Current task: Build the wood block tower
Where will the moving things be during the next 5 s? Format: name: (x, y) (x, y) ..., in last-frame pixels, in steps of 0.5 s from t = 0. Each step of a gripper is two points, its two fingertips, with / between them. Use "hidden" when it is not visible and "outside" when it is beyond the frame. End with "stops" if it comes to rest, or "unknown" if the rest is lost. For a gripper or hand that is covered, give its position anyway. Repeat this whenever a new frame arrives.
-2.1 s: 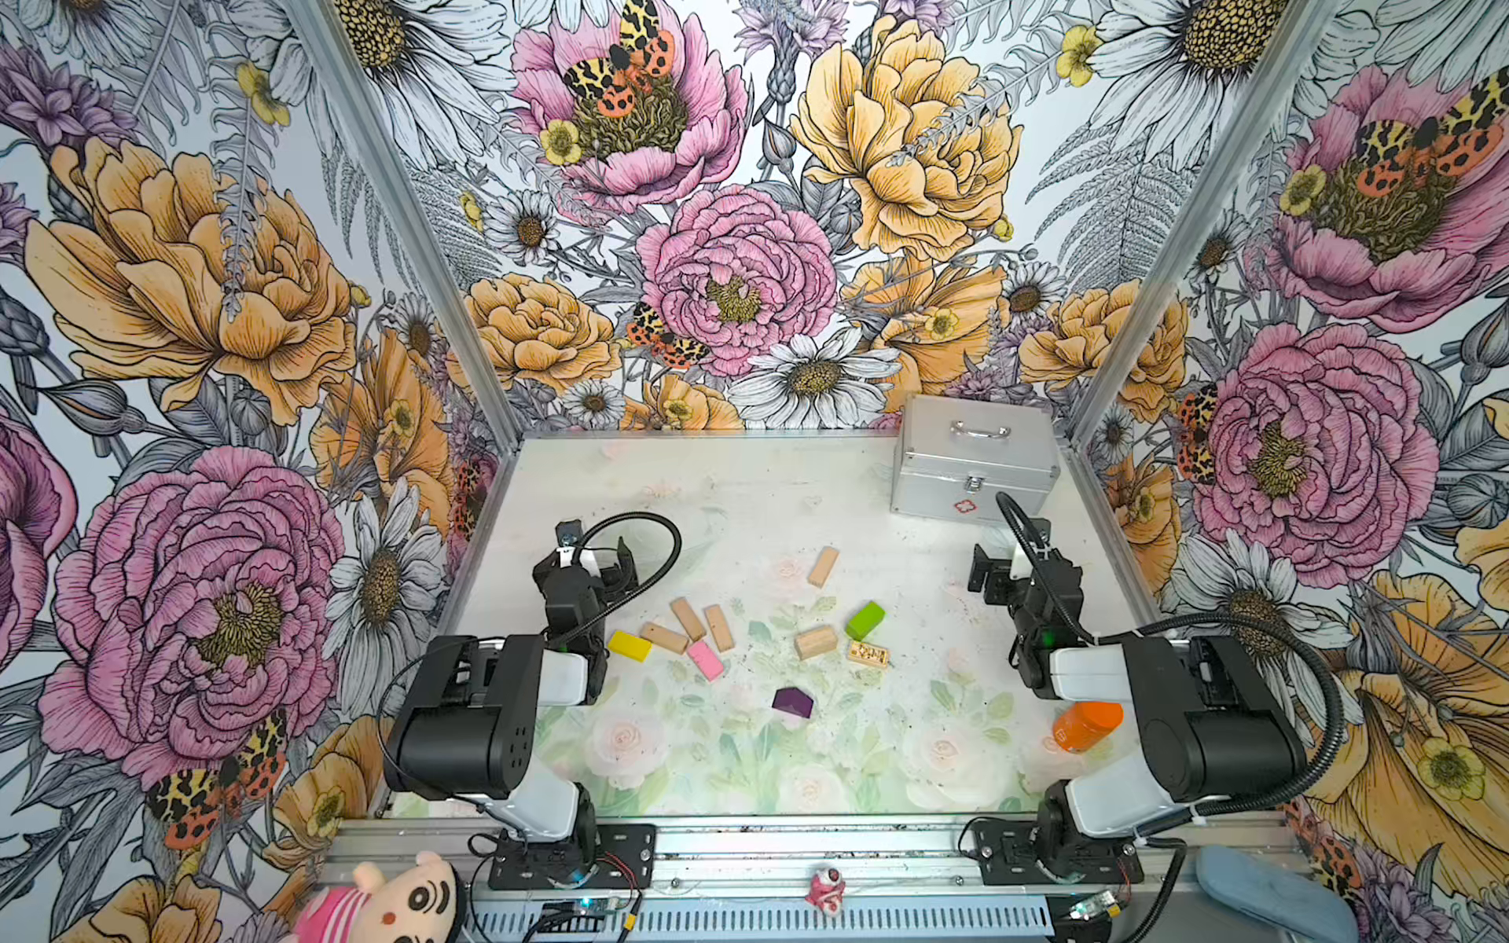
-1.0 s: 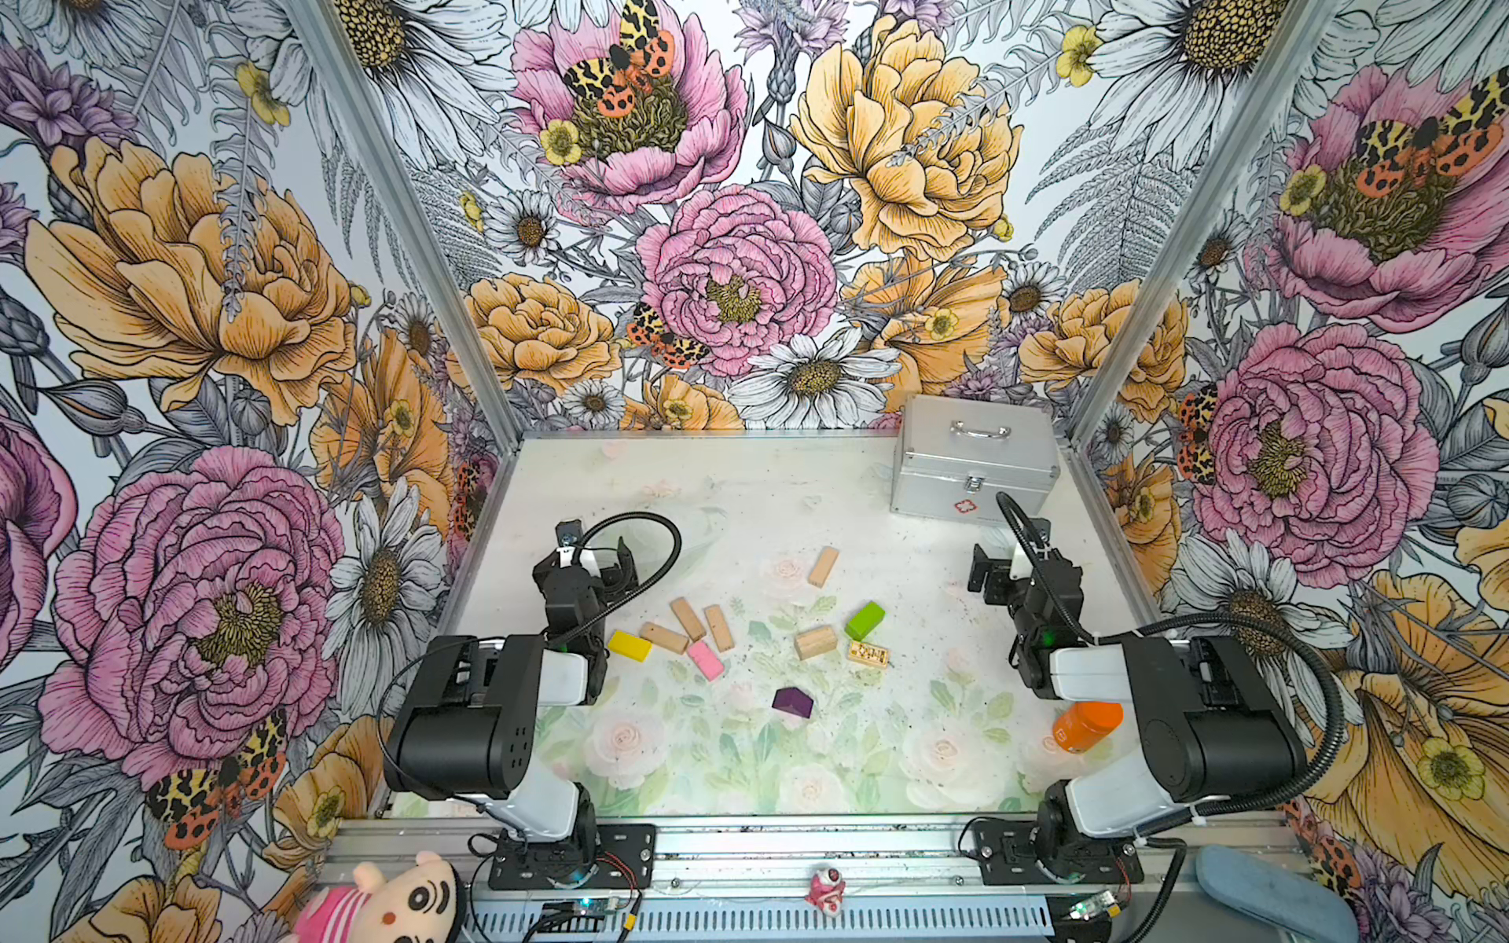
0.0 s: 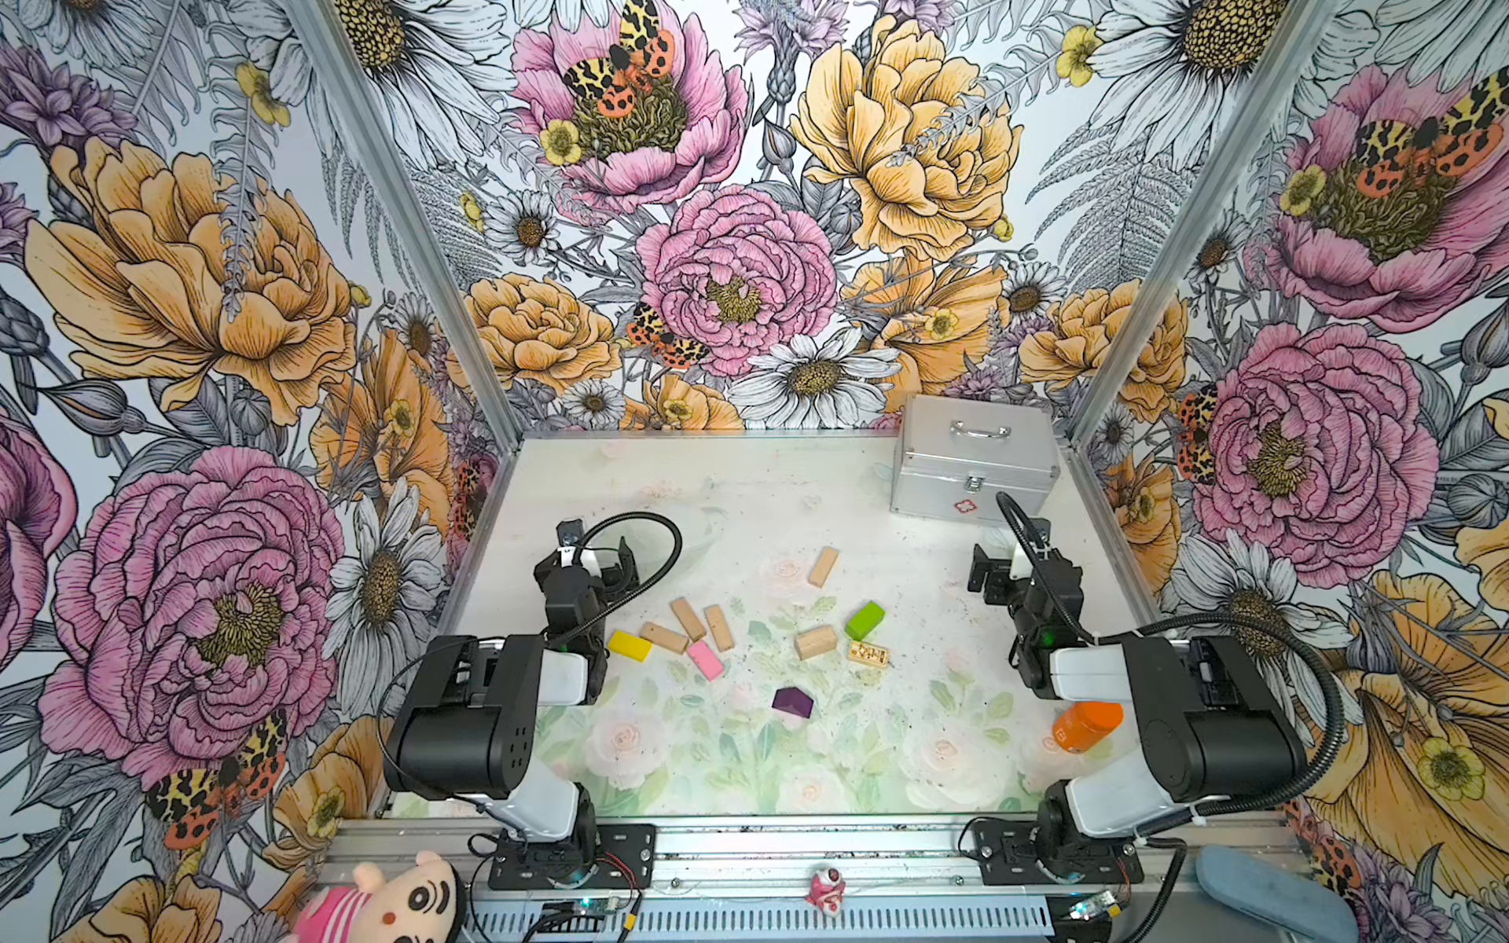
green block: (865, 620) (865, 620) (865, 620) (865, 620) (865, 620) (865, 620) (864, 621) (861, 622) (885, 623) (919, 625) (917, 625)
left gripper: (575, 549)/(625, 542) (575, 549)/(627, 542) (616, 547)/(669, 541) (667, 545)/(721, 540) (665, 615)/(719, 613) (672, 637)/(726, 646) (682, 628)/(736, 640) (688, 621)/(740, 635) (683, 624)/(735, 638) (675, 630)/(729, 644) (660, 652)/(715, 665)
right gripper: (976, 552)/(1023, 554) (976, 552)/(1023, 554) (966, 547)/(1014, 552) (952, 542)/(1002, 549) (929, 578)/(978, 580) (865, 596)/(910, 599) (850, 607)/(892, 610) (842, 613)/(880, 617) (867, 611)/(902, 618) (895, 608)/(932, 616) (837, 612)/(882, 606)

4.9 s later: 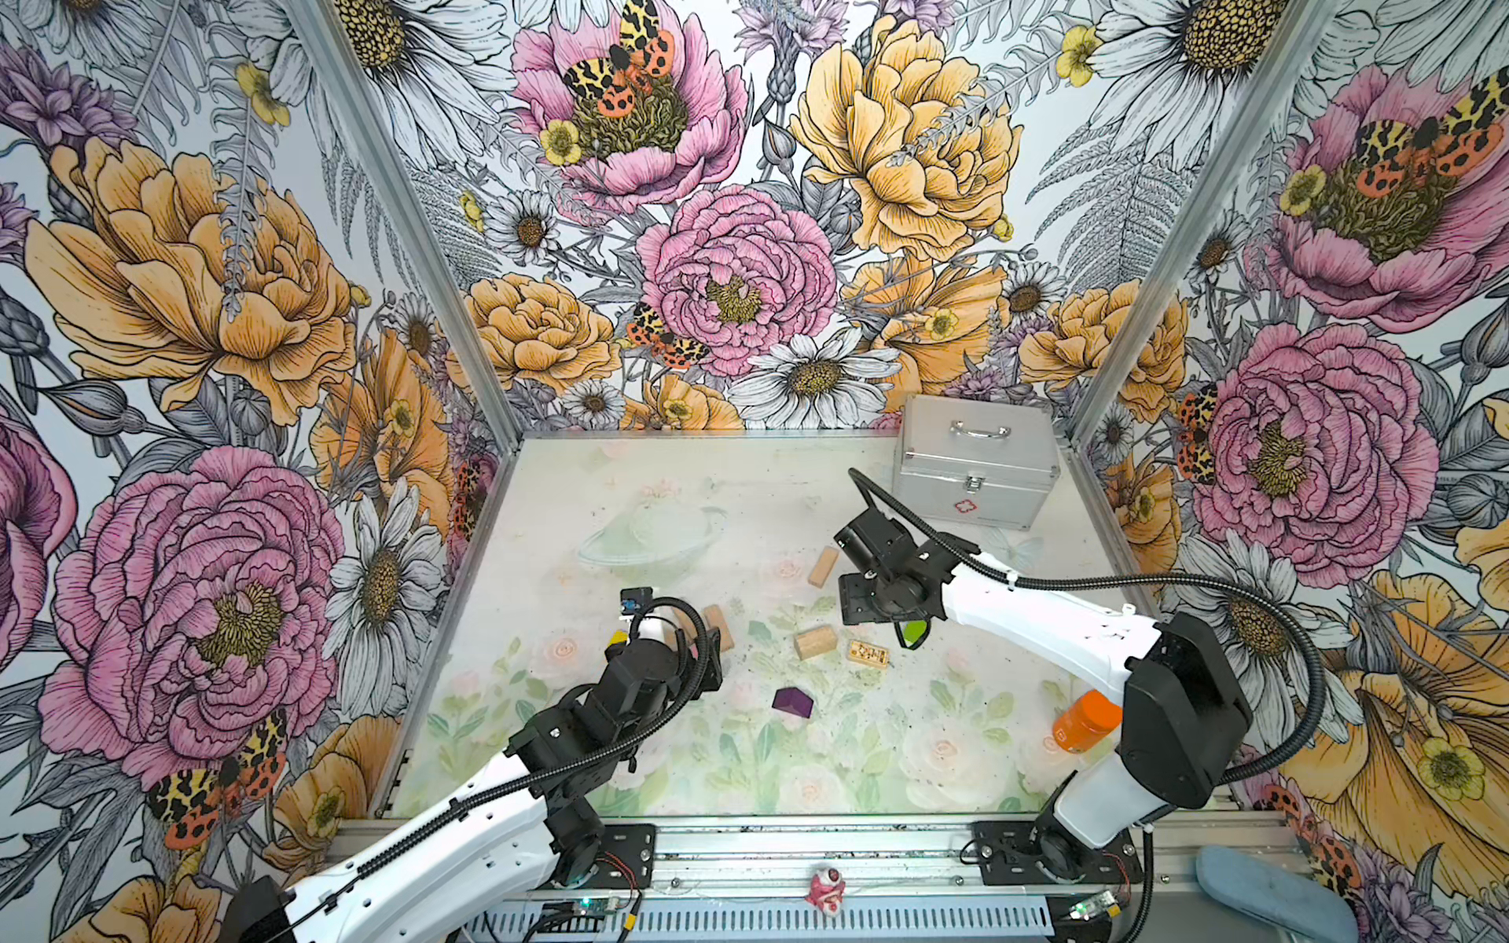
wide plain wood block: (816, 639) hidden hidden hidden hidden (891, 622) stops
right gripper: (844, 608)/(889, 604) (790, 639)/(837, 625) (780, 648)/(830, 634) (801, 638)/(842, 626) (855, 624)/(899, 621) (851, 604)/(899, 600) (811, 567)/(854, 565) (802, 561)/(844, 561) (805, 563)/(840, 563) stops

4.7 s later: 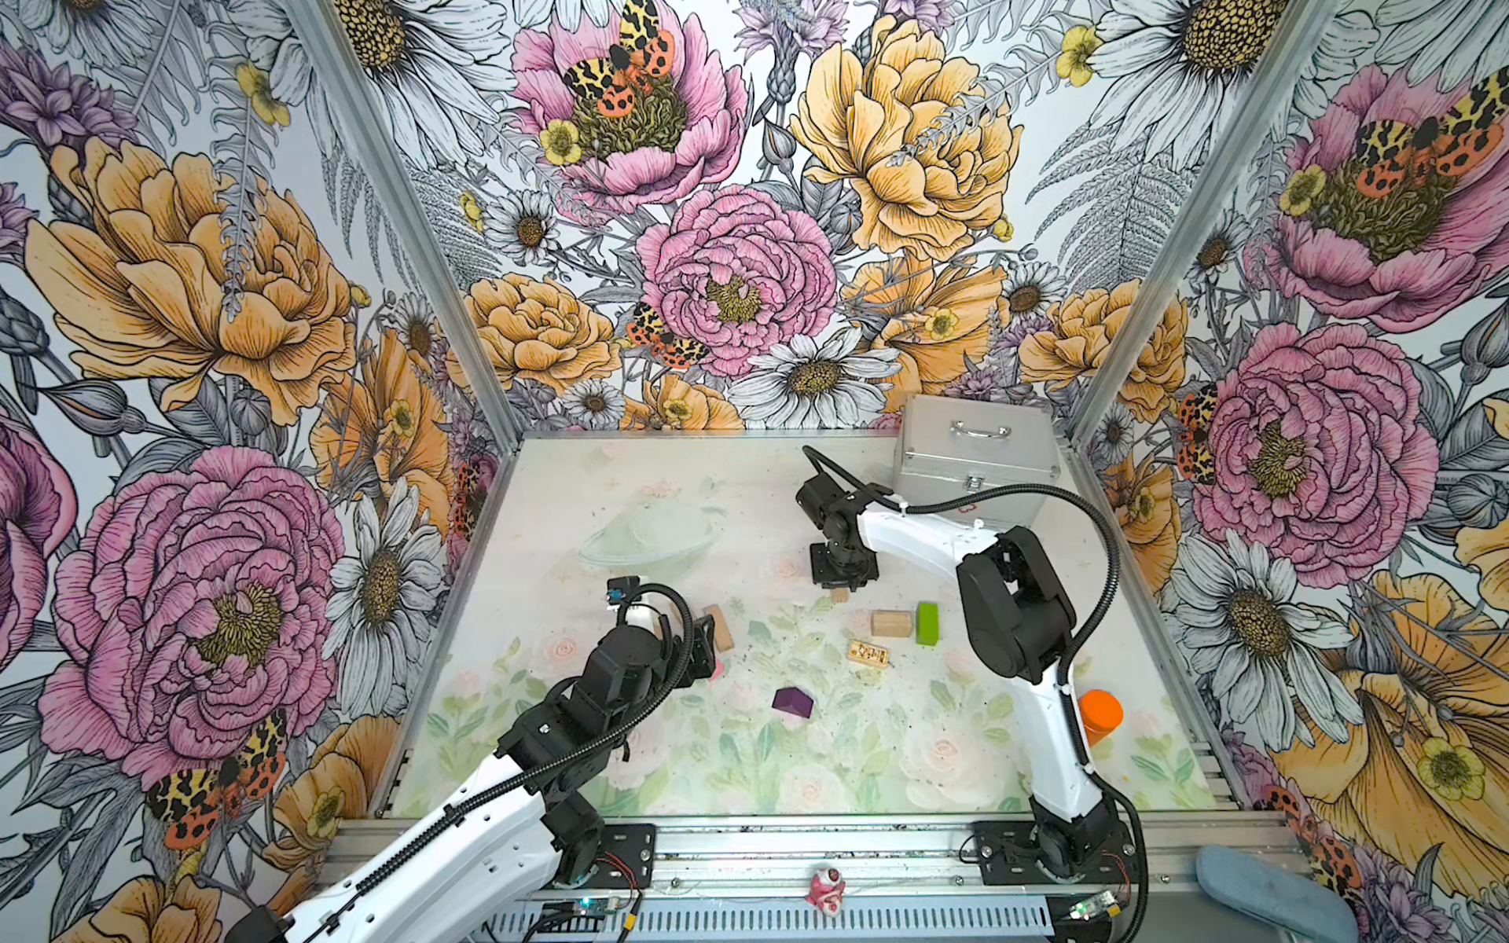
narrow plain wood block: (719, 627) (719, 627) (719, 627) hidden hidden hidden hidden hidden hidden hidden (802, 582)
left gripper: (660, 639)/(712, 646) (667, 644)/(719, 654) (675, 649)/(725, 663) (697, 641)/(743, 659) (706, 626)/(746, 643) (713, 624)/(750, 638) (719, 627)/(757, 637) (724, 625)/(754, 634) (743, 613)/(773, 618) (771, 592)/(799, 592) (792, 585)/(820, 582)
right gripper: (818, 575)/(851, 575) (810, 570)/(844, 570) (806, 570)/(845, 568) (838, 586)/(880, 581) (860, 610)/(904, 605) (870, 614)/(914, 611) (879, 613)/(922, 611) (879, 613)/(922, 611) (887, 615)/(929, 613) (898, 613)/(941, 611) (901, 611)/(943, 611)

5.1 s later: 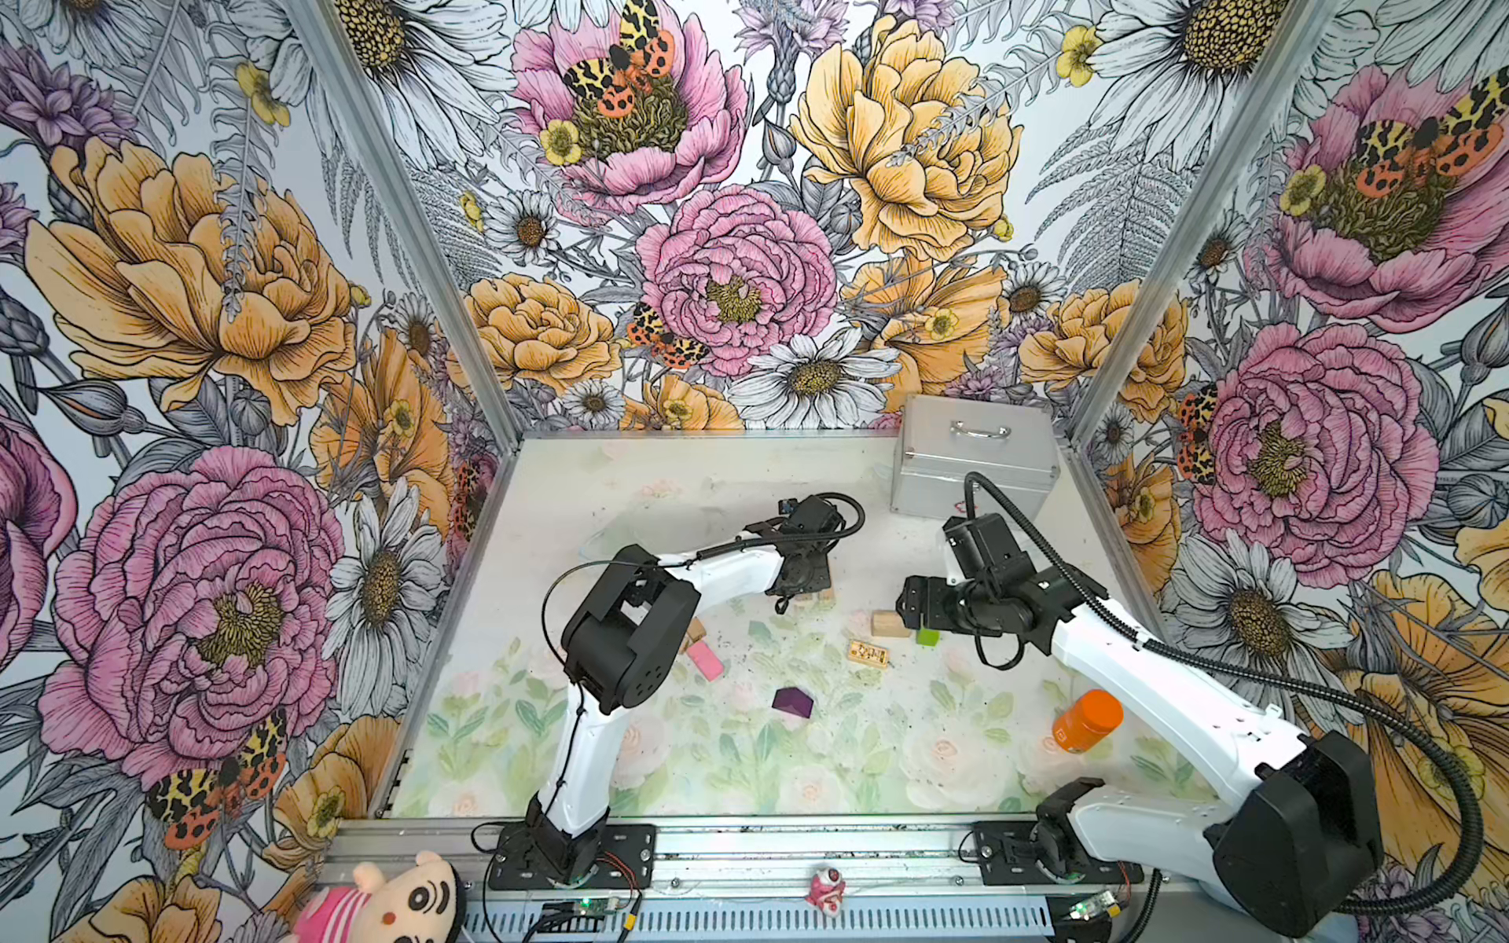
left gripper: (792, 585)/(823, 582) (779, 587)/(819, 586) (734, 596)/(775, 605) (686, 619)/(732, 628) (661, 637)/(712, 642) (656, 637)/(708, 642) (656, 637)/(708, 641) (658, 637)/(710, 642) (658, 640)/(710, 645) (658, 643)/(710, 648) (662, 653)/(714, 664)
right gripper: (901, 611)/(943, 611) (892, 610)/(935, 609) (848, 606)/(893, 601) (809, 593)/(854, 586) (790, 585)/(838, 578) (793, 585)/(837, 578) (795, 584)/(835, 578) (792, 582)/(832, 578) (786, 582)/(833, 578) (799, 557)/(847, 554) (846, 592)/(891, 587)

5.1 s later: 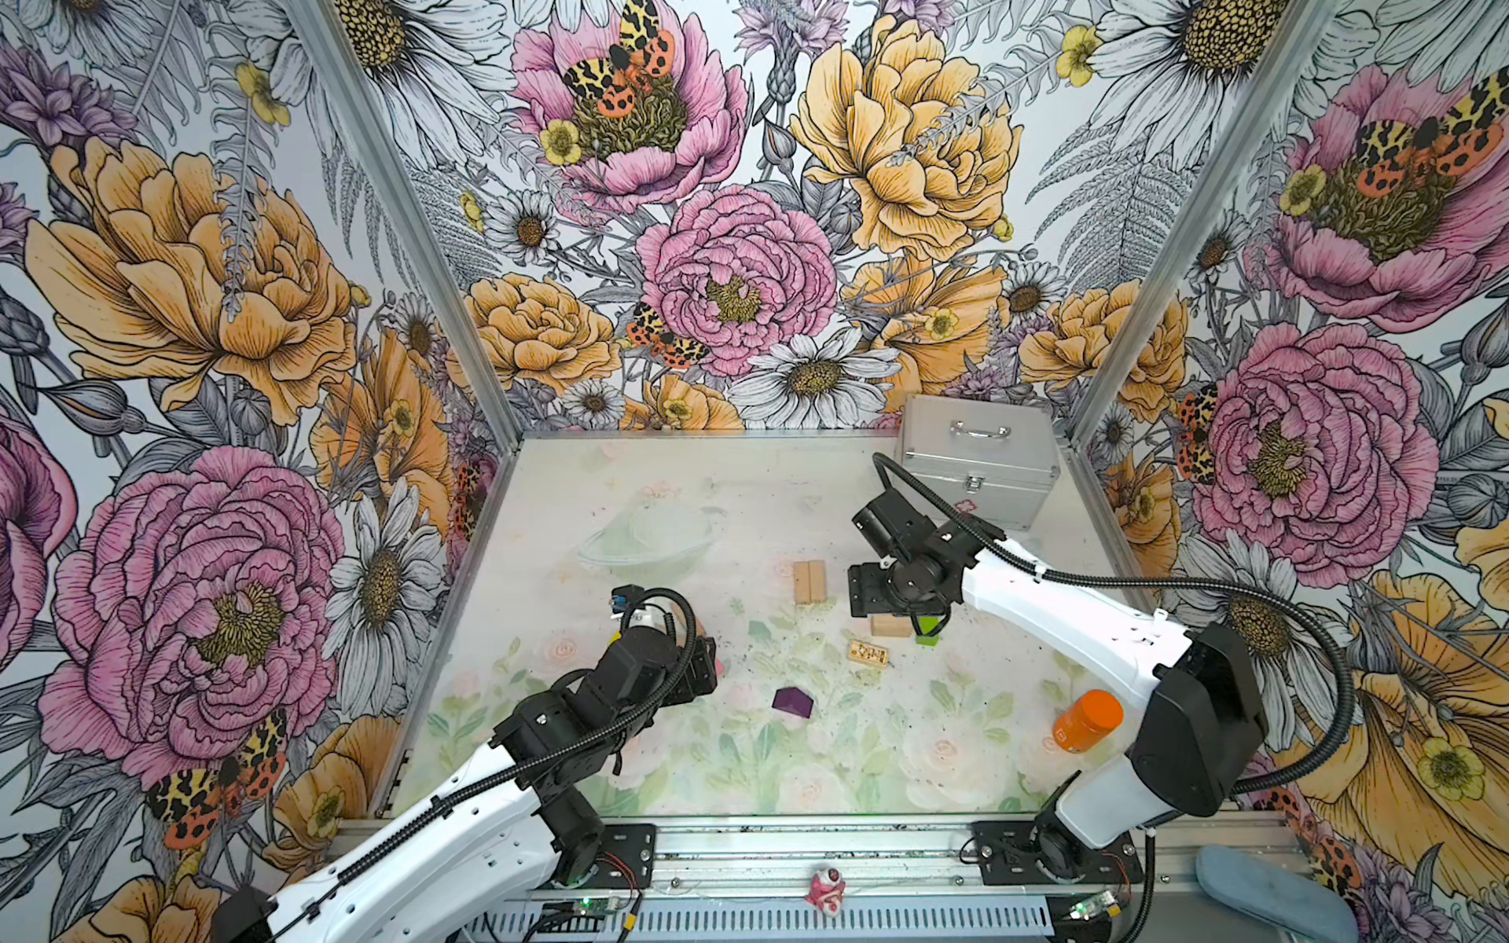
left gripper: (663, 655)/(714, 667) (670, 674)/(717, 691) (671, 655)/(715, 666) (680, 650)/(723, 659) (701, 667)/(744, 680) (720, 670)/(762, 683) (736, 663)/(778, 673) (720, 661)/(762, 668) (714, 662)/(753, 671) stops
right gripper: (853, 601)/(898, 596) (870, 627)/(915, 622) (879, 621)/(922, 616) (882, 616)/(925, 611) (877, 610)/(921, 607) (882, 609)/(927, 607) (894, 610)/(939, 608) stops

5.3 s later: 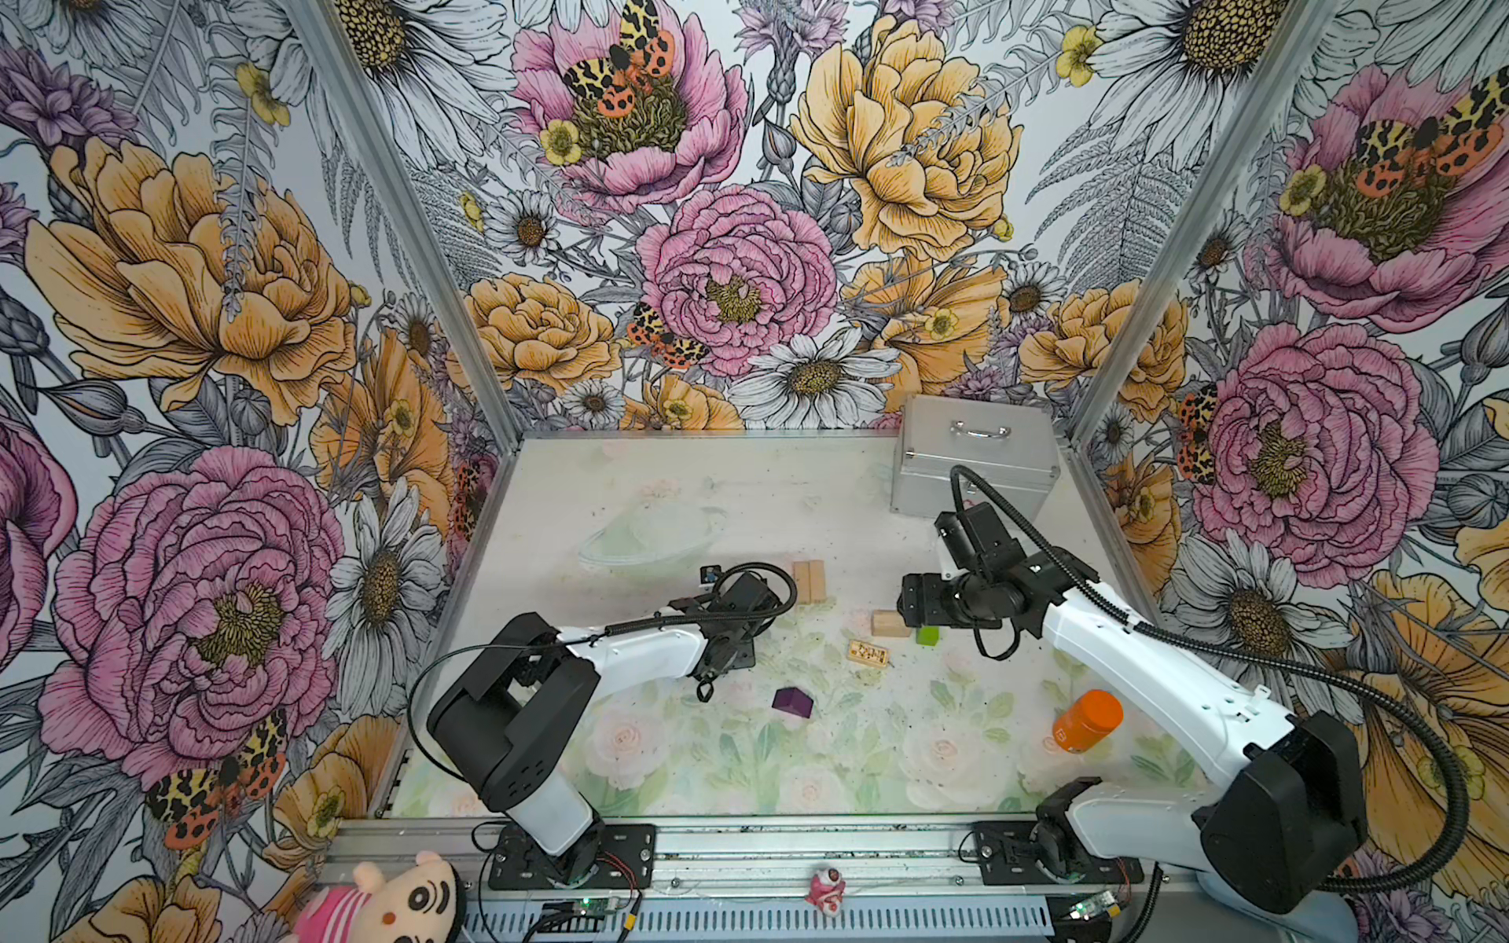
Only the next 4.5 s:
left gripper: (721, 655)/(752, 660) (761, 615)/(789, 618) (814, 578)/(839, 582) (814, 575)/(842, 580) (811, 571)/(839, 575) (811, 571)/(841, 575) (807, 571)/(843, 575) (780, 569)/(821, 574) (700, 618)/(743, 628) (638, 649)/(681, 658)
right gripper: (903, 608)/(946, 606) (915, 606)/(958, 604) (934, 606)/(976, 606) stops

